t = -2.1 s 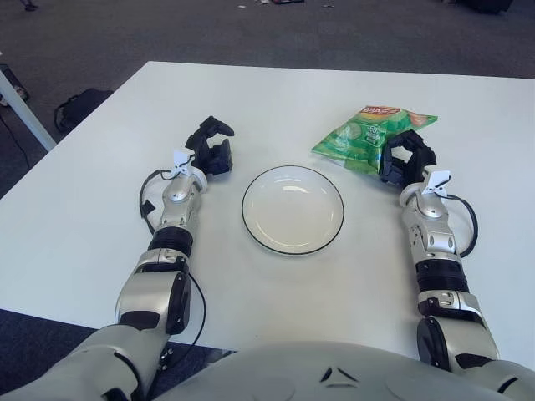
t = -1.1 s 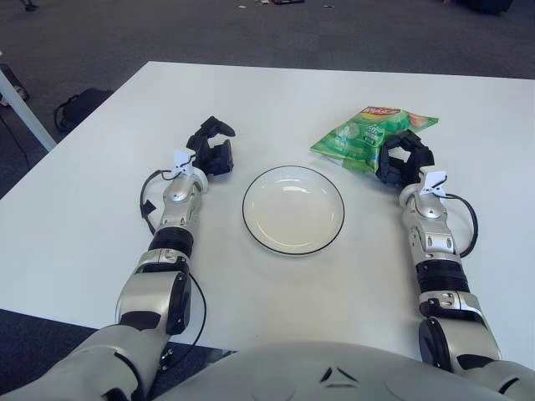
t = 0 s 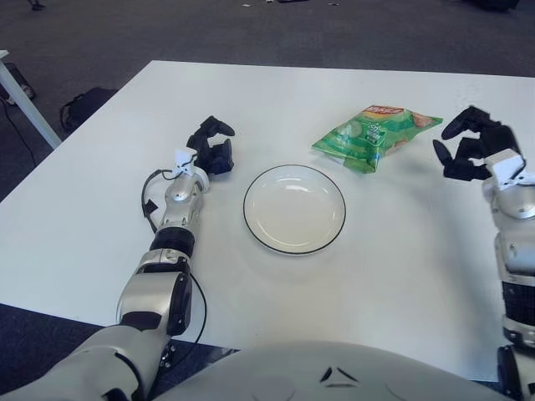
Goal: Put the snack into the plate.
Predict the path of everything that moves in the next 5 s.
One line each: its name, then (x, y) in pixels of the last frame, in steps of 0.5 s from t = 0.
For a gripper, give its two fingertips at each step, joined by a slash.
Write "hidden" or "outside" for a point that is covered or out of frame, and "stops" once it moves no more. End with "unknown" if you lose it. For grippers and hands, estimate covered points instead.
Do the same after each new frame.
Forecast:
right gripper: (434, 140)/(443, 137) (437, 134)/(449, 126) (422, 141)/(429, 118) (407, 138)/(401, 96) (393, 138)/(378, 90) (382, 148)/(361, 106) (372, 158)/(344, 122) (370, 160)/(343, 127) (373, 158)/(345, 127) (371, 155)/(345, 126) (366, 147)/(345, 124)

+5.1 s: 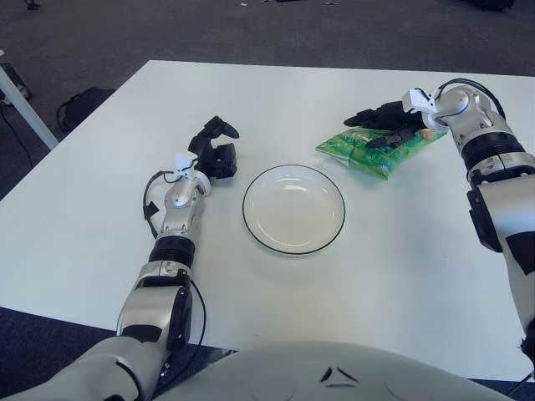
green bag of chips: (380, 144) (381, 152) (381, 155) (381, 155) (381, 155) (381, 155) (381, 155) (378, 154) (374, 152) (368, 150) (364, 147)
right gripper: (365, 145)/(344, 124) (374, 153)/(340, 128) (381, 162)/(344, 132) (391, 156)/(356, 121) (401, 150)/(369, 110) (431, 155)/(385, 105) (432, 185)/(380, 135) (424, 192)/(371, 138) (416, 195)/(365, 138) (407, 194)/(360, 136) (402, 187)/(358, 127)

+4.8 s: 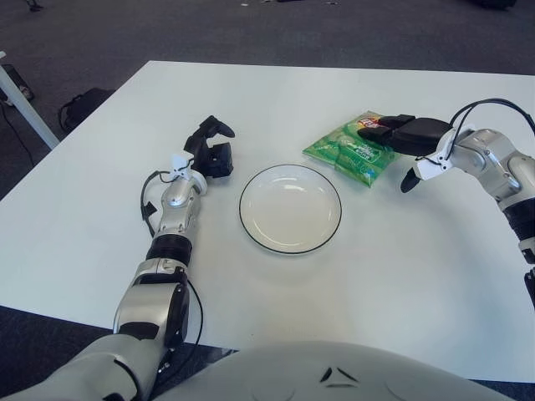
green bag of chips: (364, 147) (364, 147) (364, 147) (364, 147) (364, 147) (361, 143) (358, 135) (361, 132) (370, 127) (347, 105) (322, 119)
right gripper: (403, 191)/(358, 132) (400, 180)/(358, 120) (395, 175)/(358, 115) (391, 175)/(355, 118) (387, 175)/(353, 122) (379, 171)/(349, 121) (365, 163)/(348, 114) (367, 155)/(364, 115) (380, 150)/(374, 107) (365, 130)/(355, 75) (350, 140)/(322, 87)

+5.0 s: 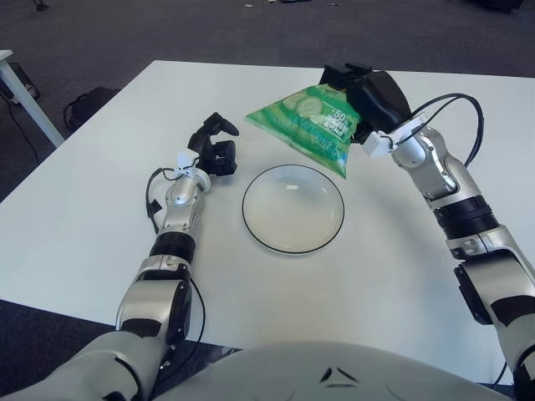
green bag of chips: (322, 119) (308, 146) (316, 187) (318, 203) (316, 202) (315, 202) stops
left gripper: (232, 141)/(238, 134) (235, 141)/(240, 134) (240, 141)/(243, 133) (244, 142)/(247, 133) (248, 143)/(250, 134) (248, 146)/(251, 136) (247, 146)/(250, 137) (246, 146)/(249, 138) stops
right gripper: (350, 140)/(322, 87) (344, 158)/(297, 112) (351, 185)/(287, 152) (355, 199)/(280, 166) (355, 204)/(276, 163) (361, 203)/(280, 160) (386, 184)/(299, 139) (407, 163)/(321, 114) (427, 135)/(370, 74) (401, 142)/(386, 90) (400, 137)/(407, 112)

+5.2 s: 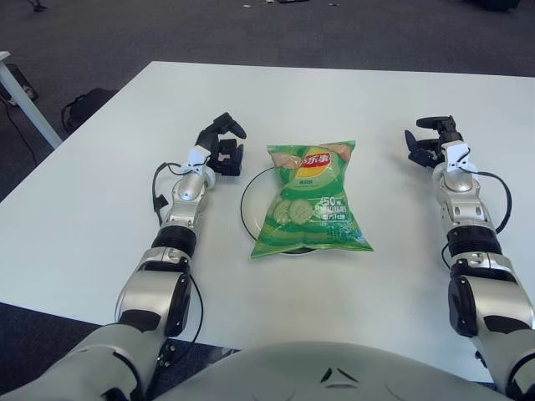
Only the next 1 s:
right gripper: (406, 131)/(416, 123) (404, 131)/(410, 130) (395, 139)/(400, 137)

